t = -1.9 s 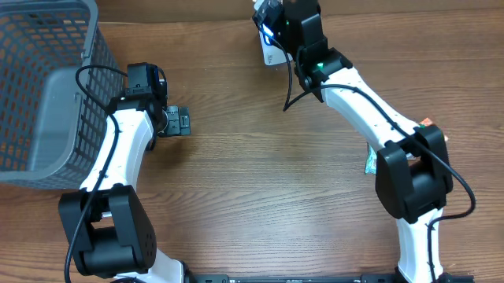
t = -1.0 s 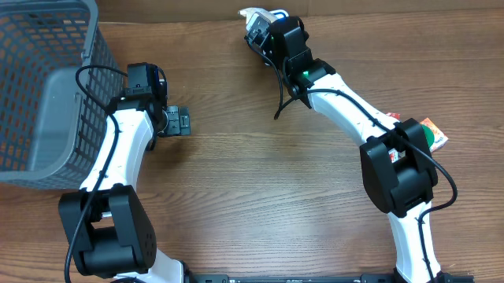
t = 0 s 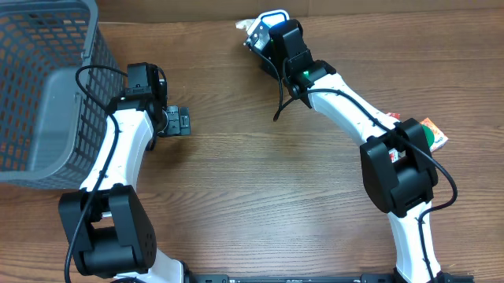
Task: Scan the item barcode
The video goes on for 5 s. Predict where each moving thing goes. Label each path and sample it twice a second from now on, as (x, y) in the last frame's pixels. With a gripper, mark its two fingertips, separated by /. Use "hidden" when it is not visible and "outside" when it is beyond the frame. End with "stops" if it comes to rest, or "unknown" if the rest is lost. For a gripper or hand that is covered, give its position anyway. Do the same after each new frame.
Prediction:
beige and brown snack pouch: (257, 28) (261, 19) (265, 11) (291, 65) (323, 134) (315, 141) (315, 141) (320, 138) (323, 136) (326, 135) (328, 134)
robot's right gripper: (269, 48)/(274, 42) (266, 45)/(271, 39) (280, 26)/(288, 22) (317, 111)/(325, 109) (335, 133)/(343, 131) (327, 122)/(362, 118) (283, 130)/(294, 130) (265, 150)/(274, 149) (281, 158)/(291, 158) (286, 152)/(306, 150) (311, 131)/(349, 127)

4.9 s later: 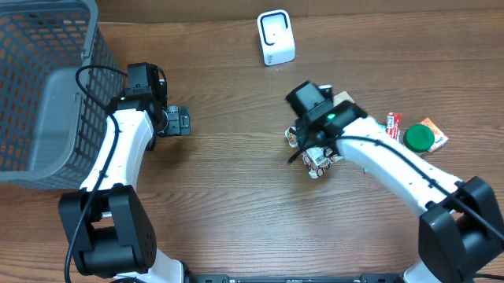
robot's right gripper: (309, 134)/(337, 130) (319, 127)/(358, 125) (319, 127)/(358, 126) (319, 126)/(358, 125) (343, 99)/(390, 101) (420, 135)/(472, 134) (420, 168)/(464, 166) (434, 160)/(471, 147) (387, 157)/(423, 147) (365, 164)/(401, 158) (363, 166)/(400, 159)

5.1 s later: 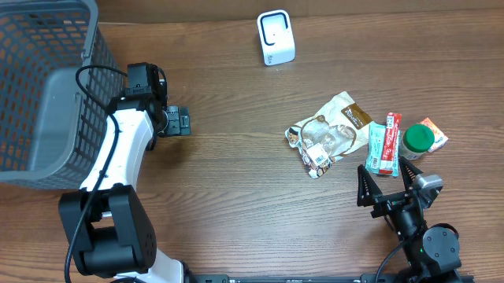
robot's left gripper: (146, 129)/(182, 125) (146, 129)/(182, 125) (146, 129)/(182, 125) (146, 129)/(182, 125) (133, 115)/(173, 110) (93, 108)/(145, 99) (91, 137)/(145, 127) (107, 185)/(160, 177) (106, 171)/(161, 165) (111, 158)/(170, 160) (145, 153)/(191, 155)

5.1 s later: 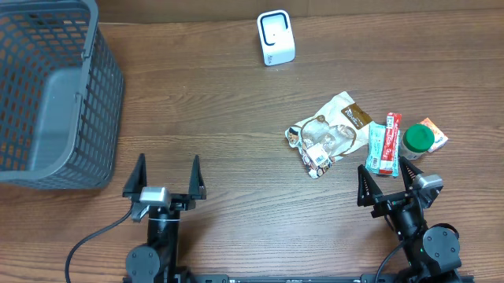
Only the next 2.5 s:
robot's left gripper: (148, 154)/(193, 156) (161, 164)/(202, 166) stops

